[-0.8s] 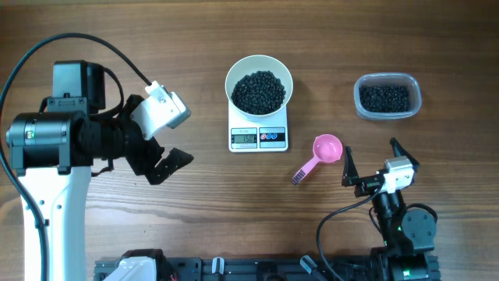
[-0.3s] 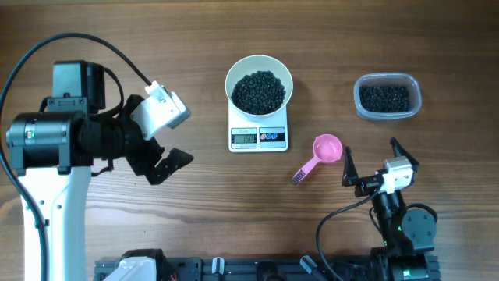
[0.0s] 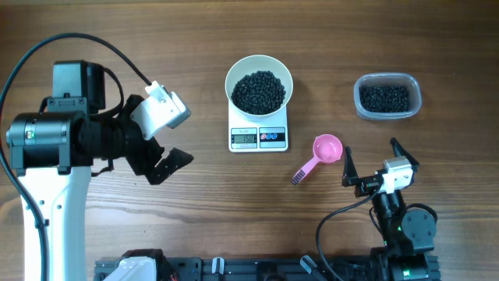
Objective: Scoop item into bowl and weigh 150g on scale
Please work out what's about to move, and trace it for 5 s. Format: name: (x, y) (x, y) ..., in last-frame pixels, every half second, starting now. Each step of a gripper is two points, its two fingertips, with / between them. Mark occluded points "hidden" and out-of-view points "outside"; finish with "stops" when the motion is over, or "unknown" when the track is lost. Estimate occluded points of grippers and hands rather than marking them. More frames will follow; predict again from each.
robot's left gripper: (166, 121)/(191, 159) (166, 121)/(191, 159) (166, 120)/(191, 159) (152, 123)/(194, 156) (143, 151)/(186, 161) (140, 152)/(180, 156) (141, 148)/(180, 150) (134, 150)/(173, 148) stops

